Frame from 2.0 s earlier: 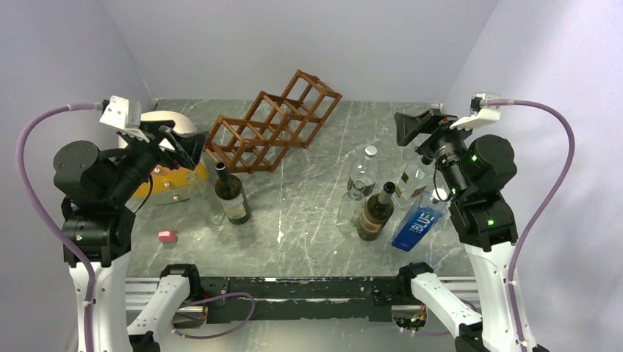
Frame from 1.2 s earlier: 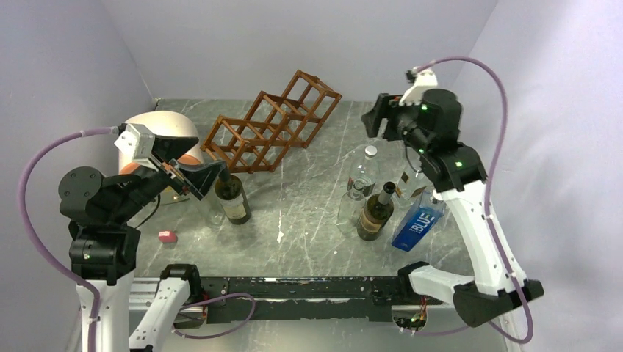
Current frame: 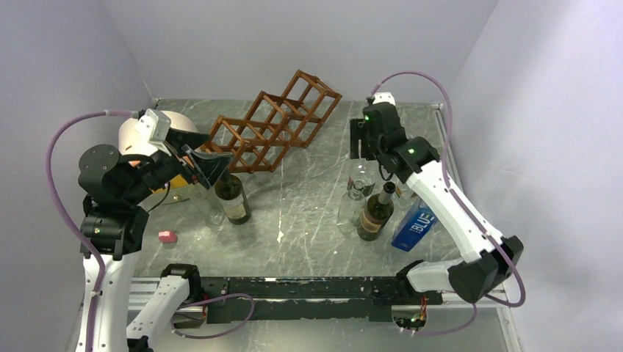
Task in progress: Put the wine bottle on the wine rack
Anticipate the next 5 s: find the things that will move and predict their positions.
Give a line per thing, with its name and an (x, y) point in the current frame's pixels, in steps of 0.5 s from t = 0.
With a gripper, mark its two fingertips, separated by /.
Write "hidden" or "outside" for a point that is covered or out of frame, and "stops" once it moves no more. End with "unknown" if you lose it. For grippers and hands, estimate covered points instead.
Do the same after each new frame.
clear empty glass bottle: (350, 207) (350, 207) (350, 207) (350, 207) (348, 199) (323, 176) (314, 172) (309, 170) (303, 165) (300, 139) (300, 134)
robot's left gripper: (211, 136)/(234, 154) (213, 128)/(235, 145) (213, 126)/(235, 144) (213, 125)/(235, 142) (222, 122)/(240, 142) (284, 140)/(297, 161) (305, 170)/(317, 197) (302, 158)/(317, 185) (309, 164)/(315, 183) (308, 131)/(312, 151) (309, 126)/(309, 145)
robot's right gripper: (355, 147)/(380, 145) (347, 170)/(366, 164) (344, 183)/(357, 176) (346, 188)/(353, 183) (343, 177)/(351, 173) (332, 155)/(341, 153) (331, 146)/(339, 144) (328, 146)/(336, 144) (325, 151)/(339, 147) (334, 146)/(360, 134) (320, 149)/(343, 134)

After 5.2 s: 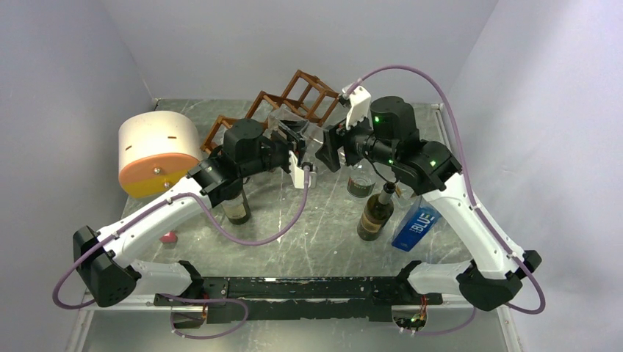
clear empty glass bottle: (301, 132) (301, 132) (311, 125) (322, 125) (306, 149) (289, 163) (279, 164) (271, 160) (263, 154) (258, 149) (257, 148)
robot's left gripper: (309, 126)/(308, 144) (308, 128)/(307, 147) (305, 110)/(309, 142) (290, 101)/(309, 134) (257, 107)/(289, 118) (235, 130)/(267, 141) (244, 139)/(275, 150) (251, 138)/(282, 149) (252, 133)/(283, 144) (251, 132)/(282, 143) (246, 135)/(277, 145)
robot's right gripper: (316, 154)/(337, 140) (311, 154)/(327, 144) (320, 144)/(337, 136) (331, 148)/(349, 142) (318, 175)/(333, 168) (303, 188)/(317, 181) (293, 183)/(307, 177) (287, 181)/(301, 177) (274, 173)/(288, 169) (264, 165)/(277, 161) (257, 163)/(272, 160)

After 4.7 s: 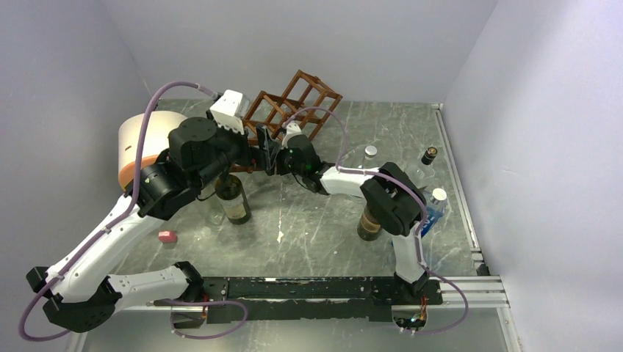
dark wine bottle with brown label: (376, 213) (376, 213) (376, 213) (376, 213) (376, 213) (376, 213) (376, 213) (376, 213) (375, 213) (370, 211) (348, 203)
robot's left gripper: (249, 133)/(280, 144) (245, 135)/(277, 146) (243, 135)/(275, 145) (237, 137)/(269, 148) (238, 138)/(270, 148) (233, 139)/(265, 149) (231, 137)/(261, 152) (254, 140)/(282, 156) (268, 143)/(295, 158) (277, 142)/(303, 157) (301, 166)/(315, 191)
robot's right gripper: (261, 164)/(274, 160) (255, 164)/(275, 160) (257, 159)/(279, 153) (277, 178)/(293, 172) (277, 176)/(283, 174) (276, 167)/(292, 161) (329, 142)/(351, 139) (375, 159)/(398, 160) (381, 183)/(393, 182) (372, 185)/(381, 182) (347, 171)/(356, 168)

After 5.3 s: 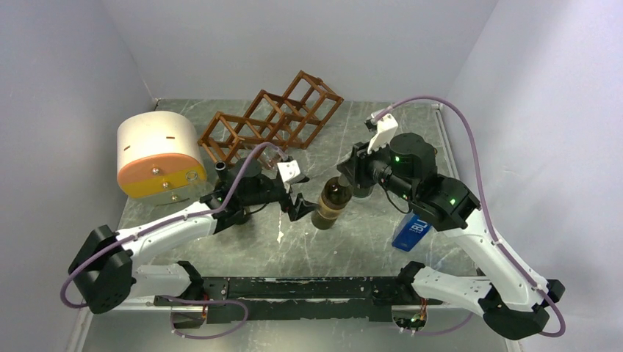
dark wine bottle with brown label: (334, 198) (327, 196) (322, 187) (319, 169) (319, 154) (319, 151) (318, 149) (321, 140) (327, 135) (322, 154) (317, 164)
robot's left gripper: (310, 181)/(319, 207) (328, 188)/(332, 215) (331, 185)/(334, 209) (324, 153)/(327, 181) (324, 132)/(323, 154) (331, 135)/(327, 153) (329, 135)/(324, 153) (321, 123)/(322, 148) (299, 121)/(317, 151) (266, 137)/(297, 155) (257, 147)/(288, 162)
robot's right gripper: (340, 165)/(348, 161) (334, 159)/(342, 156) (333, 158)/(347, 151) (352, 158)/(375, 145) (344, 169)/(368, 156) (345, 183)/(364, 172) (341, 192)/(349, 187) (344, 179)/(353, 175) (343, 179)/(352, 175) (338, 196)/(346, 193) (333, 200)/(341, 197)

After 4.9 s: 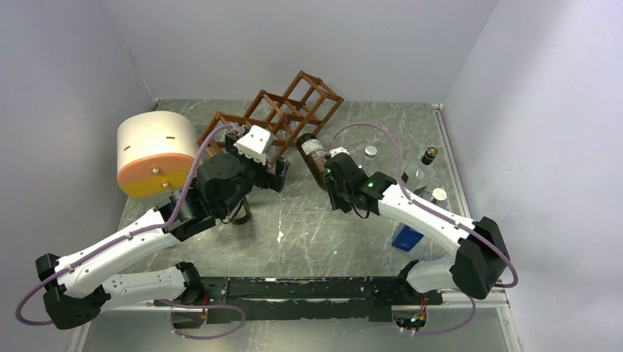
dark wine bottle with brown label: (317, 164) (314, 161) (312, 155) (310, 149) (303, 139) (298, 134) (294, 130) stops
robot's left gripper: (258, 146)/(288, 162) (251, 145)/(283, 160) (249, 151)/(280, 166) (246, 143)/(279, 158) (237, 135)/(271, 150) (237, 135)/(271, 150) (235, 136)/(269, 151) (233, 137)/(267, 152) (241, 142)/(273, 160) (250, 147)/(279, 167) (261, 149)/(290, 169)
robot's right gripper: (333, 200)/(341, 198) (326, 196)/(334, 194) (321, 190)/(329, 187) (322, 180)/(329, 177) (319, 165)/(326, 161) (312, 157)/(319, 153) (301, 144)/(315, 137) (301, 132)/(317, 124) (342, 127)/(364, 123) (403, 135)/(429, 142) (438, 165)/(462, 180)

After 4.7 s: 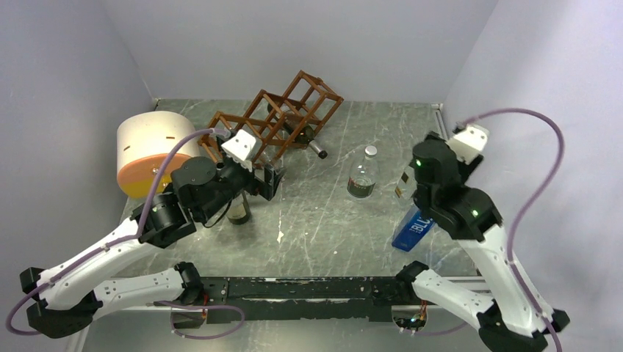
blue square bottle: (418, 223) (415, 221) (412, 219) (391, 209) (360, 201) (346, 202) (340, 201) (337, 197) (337, 189) (331, 182) (328, 178)
robot's left gripper: (256, 148)/(285, 168) (263, 149)/(291, 169) (268, 149)/(296, 169) (296, 166)/(318, 188) (320, 182)/(338, 205) (336, 190)/(349, 217) (339, 194)/(349, 217) (331, 193)/(339, 212) (331, 177)/(334, 196) (335, 170)/(334, 187) (336, 168)/(334, 183)
robot's right gripper: (429, 149)/(455, 162) (433, 176)/(453, 187) (434, 180)/(445, 186) (400, 168)/(412, 168) (365, 161)/(375, 160) (353, 161)/(363, 160) (350, 160)/(360, 159) (345, 159)/(360, 157) (351, 159)/(375, 149) (354, 188)/(378, 174) (343, 200)/(364, 186)

